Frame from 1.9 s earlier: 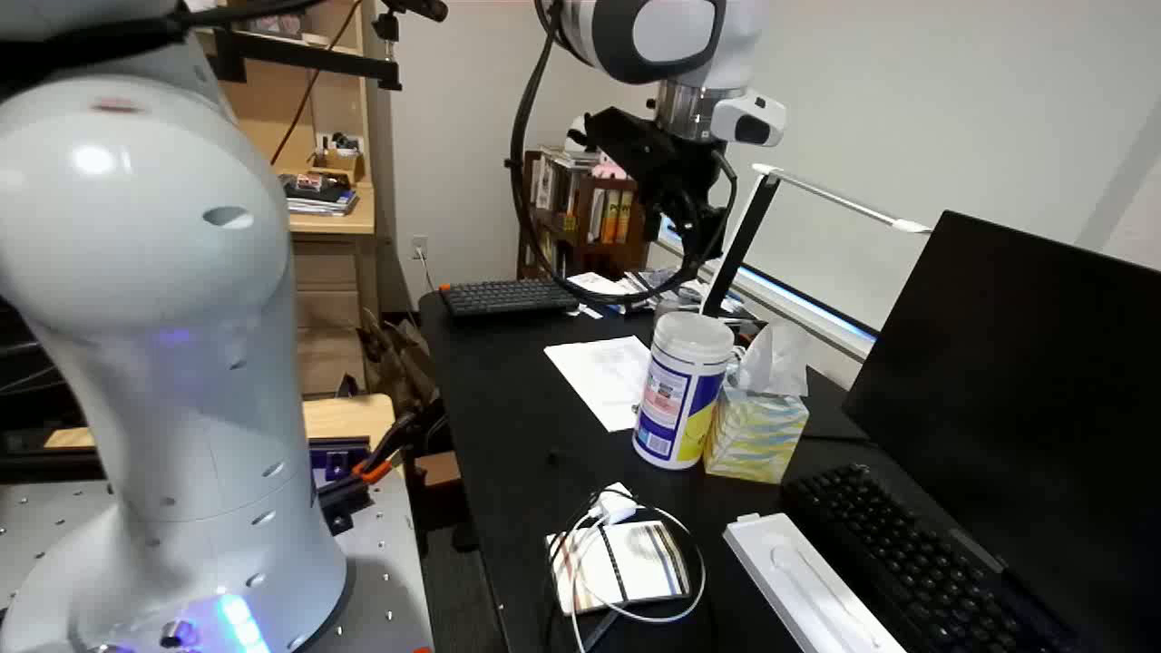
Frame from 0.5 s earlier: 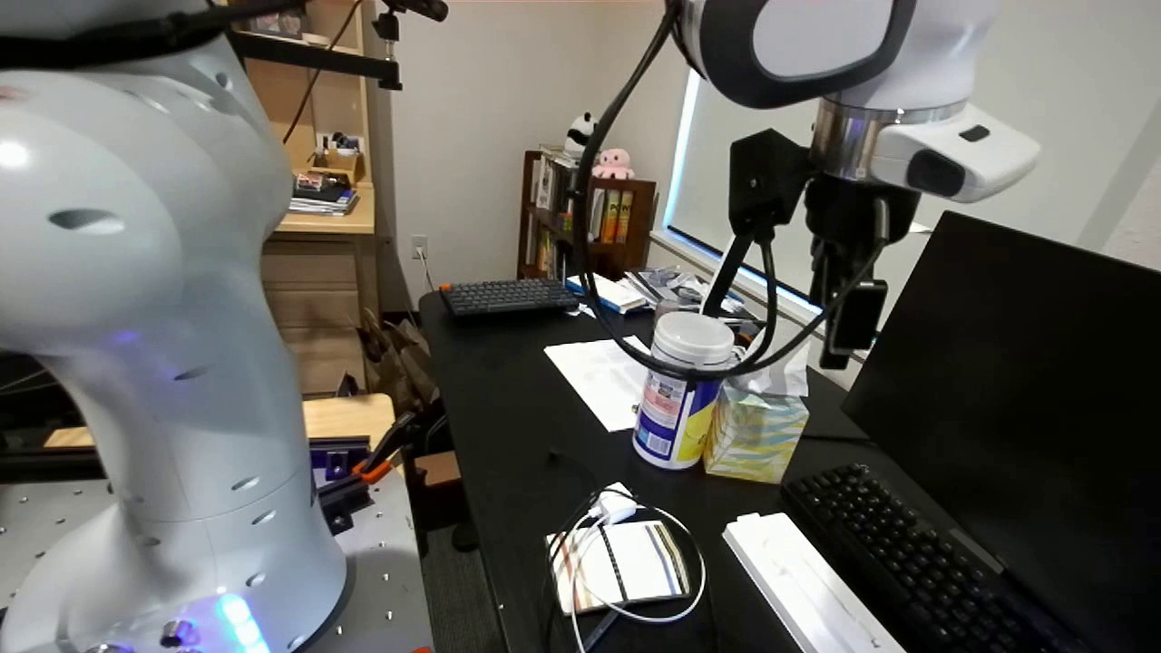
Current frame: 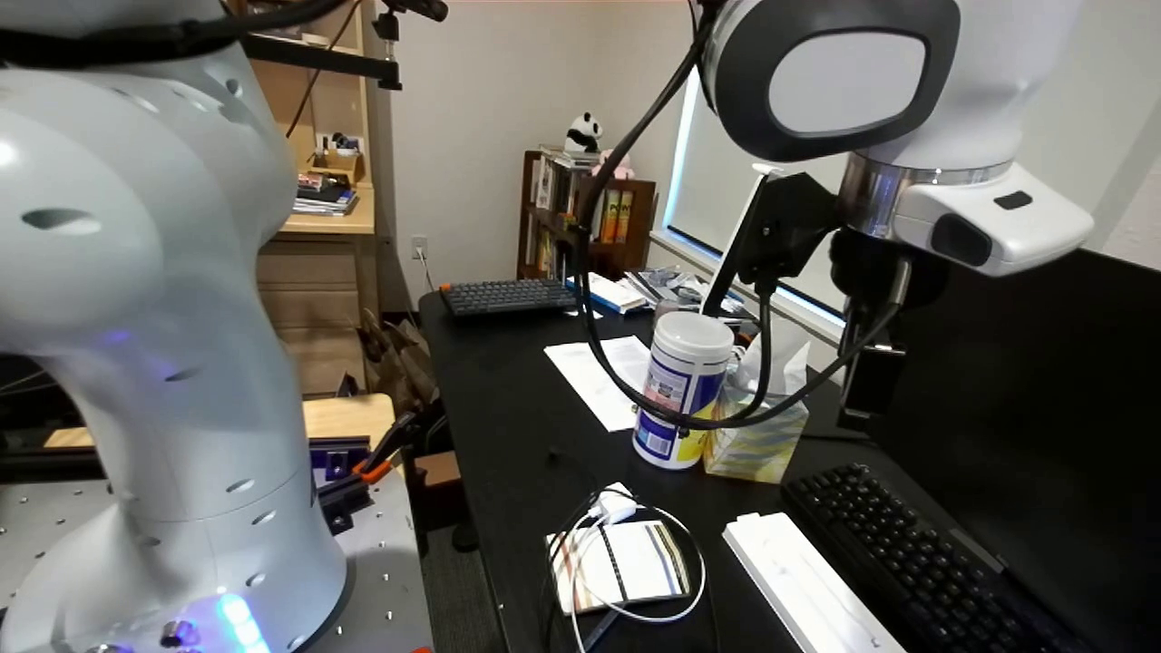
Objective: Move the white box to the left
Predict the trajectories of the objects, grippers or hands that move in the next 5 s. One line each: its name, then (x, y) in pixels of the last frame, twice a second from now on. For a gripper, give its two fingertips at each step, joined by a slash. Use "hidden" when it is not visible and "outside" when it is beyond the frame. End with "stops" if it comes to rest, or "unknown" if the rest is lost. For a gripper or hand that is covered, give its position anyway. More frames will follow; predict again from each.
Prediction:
gripper: (847, 425)/(849, 361) (830, 453)/(857, 397) (811, 542)/(861, 502) (816, 580)/(869, 547) (809, 592)/(862, 560) (797, 613)/(849, 581) (801, 612)/(828, 595) (802, 610)/(824, 597) (774, 625)/(818, 596) (785, 622)/(807, 607) (789, 618)/(795, 614)

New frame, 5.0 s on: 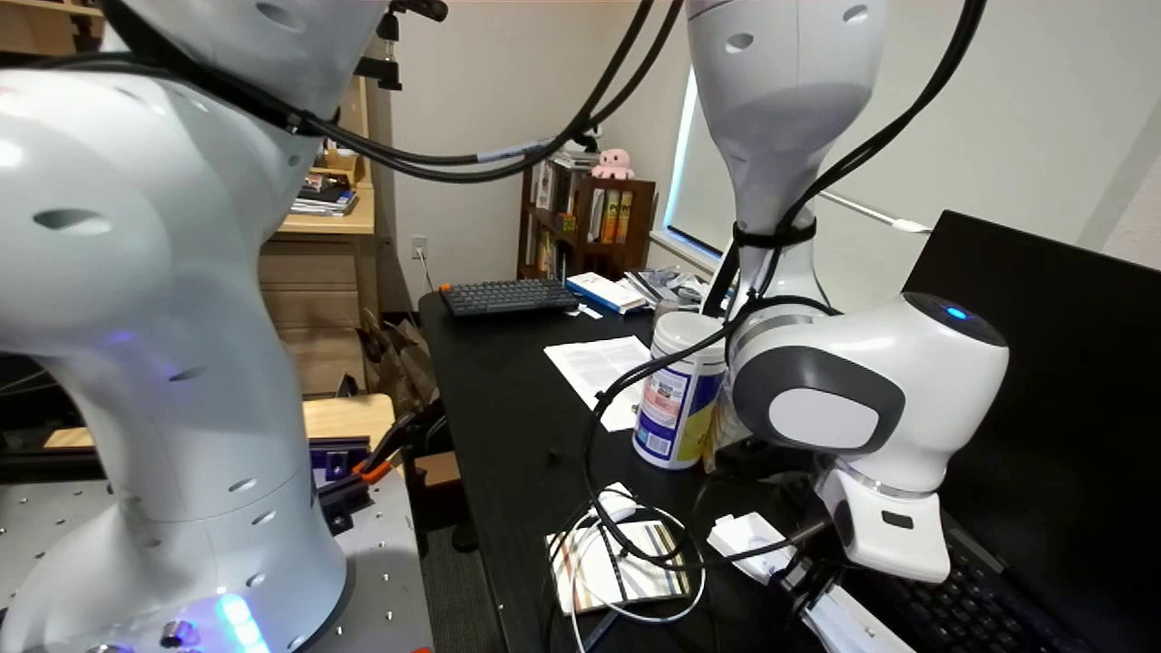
long white box: (807, 588) (759, 584) (688, 586) (672, 574) (663, 546) (656, 514) (650, 481) (649, 446) (624, 425) (570, 418) (552, 404)
striped notebook: (617, 566) (617, 566) (617, 566) (617, 566) (620, 554) (624, 539) (626, 530) stops
white charger with cable: (624, 546) (624, 546) (624, 546) (624, 546) (626, 534) (628, 520) stops
gripper: (789, 618)/(795, 614) (757, 612)/(759, 610) (682, 611)/(683, 609) (678, 594)/(679, 591) (627, 564)/(627, 561) (658, 515)/(658, 513) (662, 505)/(662, 504) (662, 449)/(661, 447) (652, 443)/(651, 441) (574, 431)/(573, 429) (566, 413)/(566, 412)

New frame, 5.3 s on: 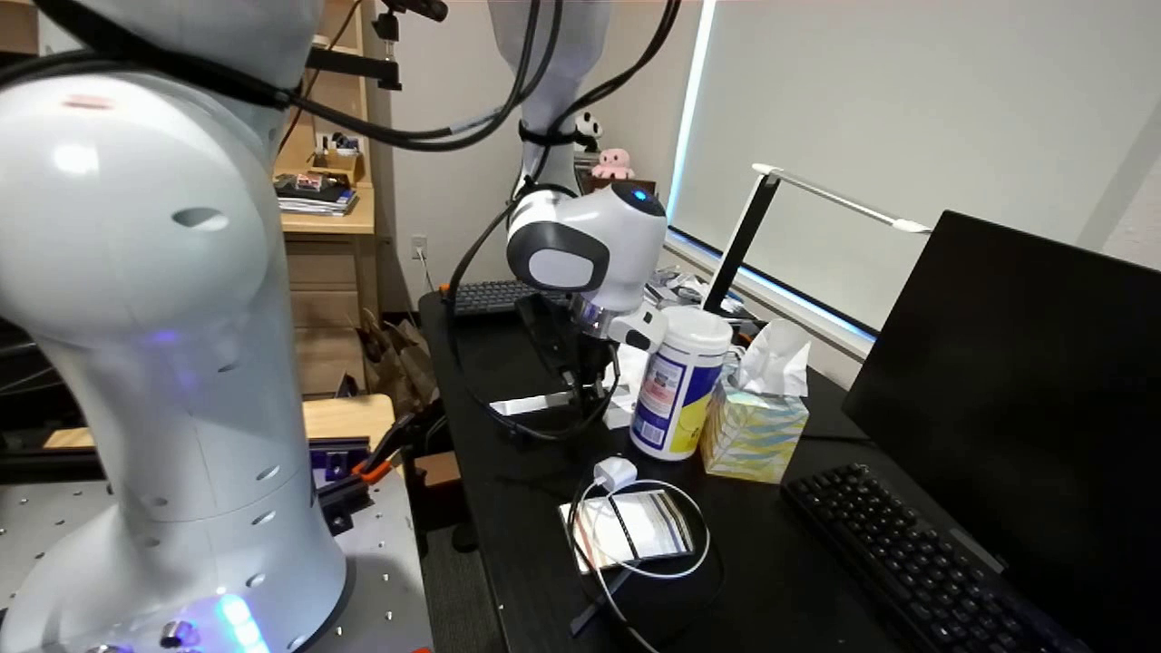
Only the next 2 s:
gripper: (571, 409)/(570, 407) (568, 426)/(564, 419) (590, 443)/(576, 416) (588, 420)/(563, 382) (629, 375)/(603, 337)

